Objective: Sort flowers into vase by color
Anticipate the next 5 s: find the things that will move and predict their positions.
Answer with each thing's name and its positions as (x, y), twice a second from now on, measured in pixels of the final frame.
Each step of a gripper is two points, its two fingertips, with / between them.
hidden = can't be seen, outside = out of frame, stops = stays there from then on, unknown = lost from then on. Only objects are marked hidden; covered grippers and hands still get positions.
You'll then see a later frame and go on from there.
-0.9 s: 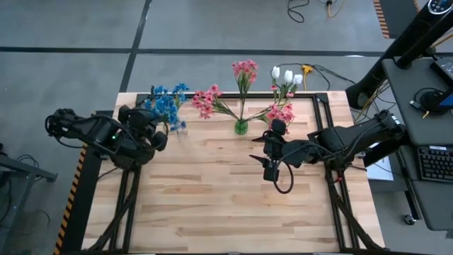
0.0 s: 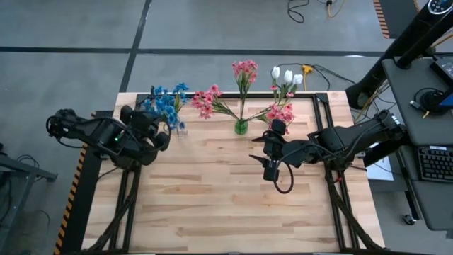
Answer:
robot's left gripper: (162, 116)/(162, 116) (162, 116)/(162, 116) (153, 105)/(153, 105) (158, 115)/(158, 115) (159, 107)/(159, 107) (150, 102)/(150, 102) (157, 111)/(157, 111) (161, 114)/(161, 114) (165, 127)/(165, 127) (166, 164)/(166, 164) (212, 220)/(212, 220)
robot's right gripper: (250, 154)/(252, 142) (250, 154)/(252, 142) (247, 157)/(250, 144) (247, 157)/(250, 144) (247, 157)/(250, 144) (247, 157)/(249, 145) (247, 157)/(249, 145) (247, 157)/(249, 145) (249, 163)/(250, 150) (265, 156)/(266, 143) (271, 158)/(271, 145)

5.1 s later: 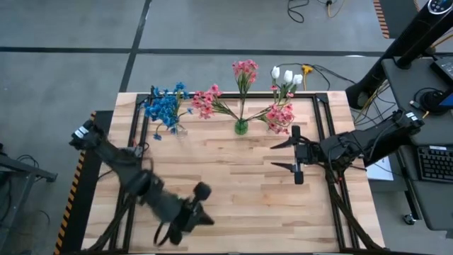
robot's left gripper: (214, 223)/(214, 223) (197, 193)/(197, 193) (185, 177)/(185, 177) (179, 172)/(179, 172) (177, 181)/(177, 181) (184, 168)/(184, 168) stops
robot's right gripper: (271, 161)/(271, 148) (276, 159)/(275, 147) (282, 156)/(281, 144) (298, 149)/(297, 138) (292, 152)/(293, 141) (290, 146)/(293, 136) stops

